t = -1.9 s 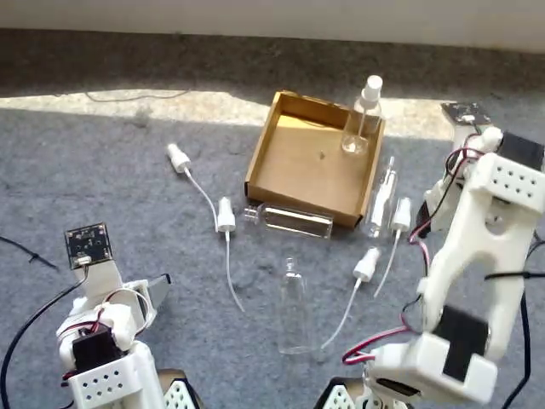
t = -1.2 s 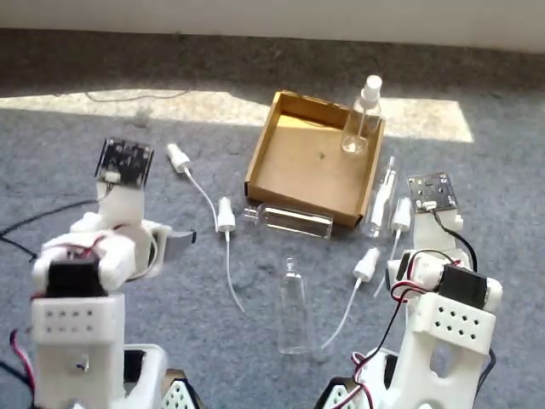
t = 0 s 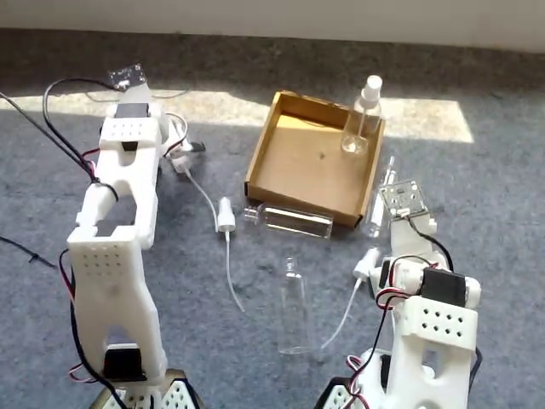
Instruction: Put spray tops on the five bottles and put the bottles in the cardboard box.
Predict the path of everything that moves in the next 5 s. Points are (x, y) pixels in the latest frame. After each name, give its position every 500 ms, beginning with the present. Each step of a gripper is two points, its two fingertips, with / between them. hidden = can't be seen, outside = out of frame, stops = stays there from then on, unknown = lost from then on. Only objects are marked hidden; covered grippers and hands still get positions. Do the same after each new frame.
white spray top: (188, 175) (188, 175) (179, 182) (177, 182) (176, 181) (169, 176) (159, 178) (161, 217) (162, 257) (163, 265) (164, 262)
left gripper: (155, 153)/(204, 147) (162, 159)/(194, 153) (162, 163)/(185, 162) (153, 151)/(188, 153) (153, 157)/(190, 160) (153, 162)/(180, 164) (150, 166)/(169, 169) (155, 204)/(176, 211) (161, 243)/(183, 252) (162, 251)/(185, 261) (164, 248)/(184, 258)
right gripper: (375, 297)/(407, 292) (375, 297)/(407, 292) (376, 296)/(409, 291) (378, 296)/(410, 290) (378, 296)/(410, 290) (378, 296)/(410, 290) (377, 296)/(409, 289) (369, 296)/(401, 287) (361, 296)/(393, 285) stops

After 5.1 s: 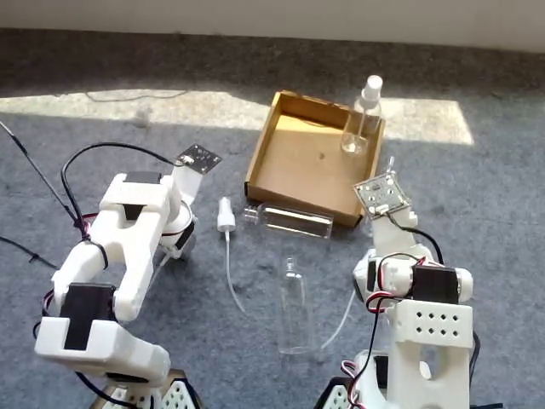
white spray top: (164, 261) (170, 204) (177, 122) (222, 94) (307, 121) (319, 130) (300, 115) (297, 120) (297, 131) (295, 140) (293, 172)
clear plastic bottle: hidden hidden (299, 220) (288, 225) (293, 231) hidden (294, 233) stops
left gripper: (164, 247)/(184, 257) (165, 197)/(189, 205) (164, 112)/(201, 116) (210, 74)/(249, 81) (297, 99)/(334, 114) (311, 107)/(347, 123) (290, 93)/(326, 107) (286, 100)/(322, 112) (286, 112)/(321, 122) (284, 123)/(318, 131) (284, 156)/(314, 168)
right gripper: (359, 296)/(391, 285) (341, 268)/(374, 253) (273, 204)/(308, 187) (260, 211)/(294, 187) (264, 223)/(294, 192) (265, 225)/(295, 193) (265, 226)/(295, 193) (266, 227)/(296, 193) (267, 229)/(297, 194) (268, 230)/(298, 194) (272, 232)/(304, 200)

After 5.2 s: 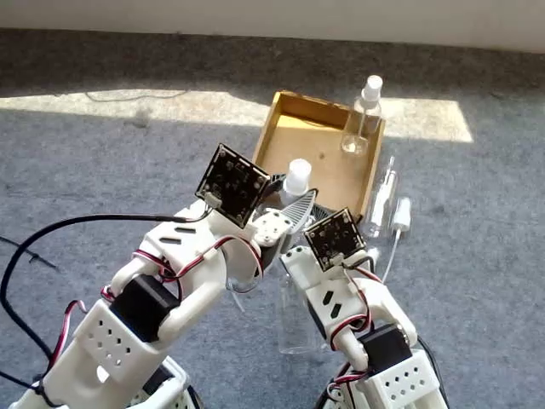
white spray top: (295, 193) (298, 206) (300, 211) (301, 213) (333, 192) (353, 134) (367, 102) (372, 116) (368, 124) stops
clear plastic bottle: (297, 237) (299, 238) (299, 239) (299, 239) (332, 220) (350, 164) (361, 131) (364, 143) (361, 151) stops
left gripper: (285, 176)/(315, 191) (272, 160)/(304, 174) (267, 165)/(297, 178) (269, 170)/(298, 184) (204, 164)/(242, 172) (179, 175)/(216, 181) (173, 185)/(208, 191) stops
right gripper: (274, 233)/(307, 204) (276, 232)/(310, 205) (277, 232)/(312, 205) (277, 232)/(312, 205) (309, 201)/(349, 189) (327, 138)/(369, 134) (341, 102)/(381, 102) (347, 116)/(385, 118) (344, 127)/(381, 128) (343, 130)/(379, 130) (343, 132)/(379, 131)

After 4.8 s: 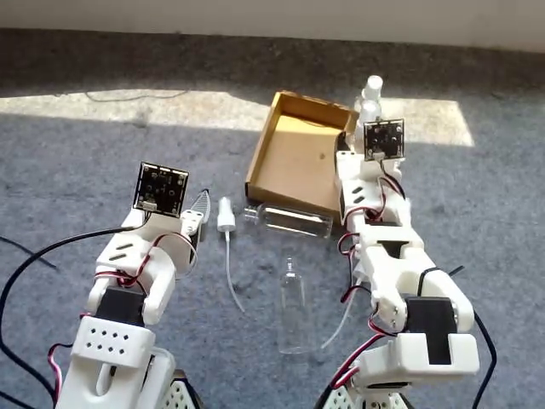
right gripper: (342, 132)/(377, 131) (344, 131)/(381, 130) (346, 129)/(385, 129) (349, 130)/(392, 130) (352, 125)/(400, 127) (353, 117)/(403, 118) (354, 111)/(404, 112) (358, 89)/(413, 91) (370, 69)/(436, 76) (408, 118)/(477, 127) (420, 168)/(486, 177)

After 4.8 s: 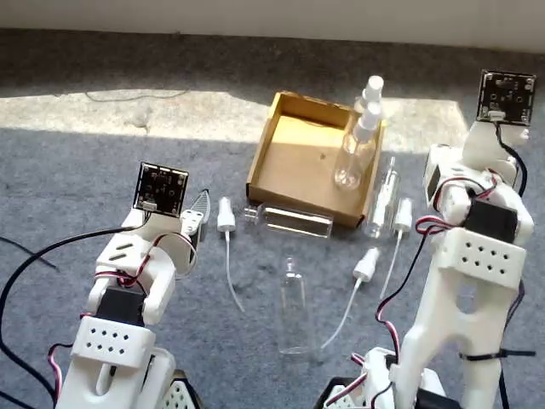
clear plastic bottle: (382, 200) (382, 200) (382, 200) (382, 200) (382, 200) (393, 216) (441, 230) (454, 233) (466, 236) stops
white spray top: (399, 234) (399, 234) (399, 234) (399, 234) (399, 234) hidden hidden hidden (508, 251) hidden hidden
right gripper: (434, 158)/(502, 168) (400, 184)/(461, 190) (370, 192)/(427, 193) (376, 195)/(433, 198) (372, 204)/(422, 208) (374, 213)/(417, 218) (422, 228)/(464, 239) (449, 228)/(489, 241) (476, 228)/(514, 244) (488, 237)/(522, 253) (489, 245)/(518, 261)

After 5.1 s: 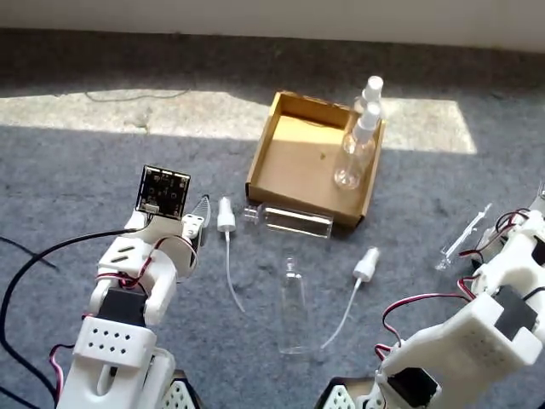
white spray top: hidden hidden hidden hidden (251, 235) (247, 254) (253, 256) (259, 258) stops
left gripper: (174, 190)/(208, 196) (174, 190)/(208, 196) (174, 190)/(208, 196) (79, 193)/(113, 188) (82, 224)/(114, 219) (88, 225)/(120, 221) stops
right gripper: (489, 245)/(518, 262) (498, 260)/(515, 272) (509, 239)/(528, 251) (372, 194)/(394, 194) (236, 223)/(255, 216) (251, 238)/(273, 233) (344, 222)/(377, 226) (438, 205)/(481, 219) (449, 215)/(492, 233) (450, 212)/(488, 230) (451, 209)/(485, 226)

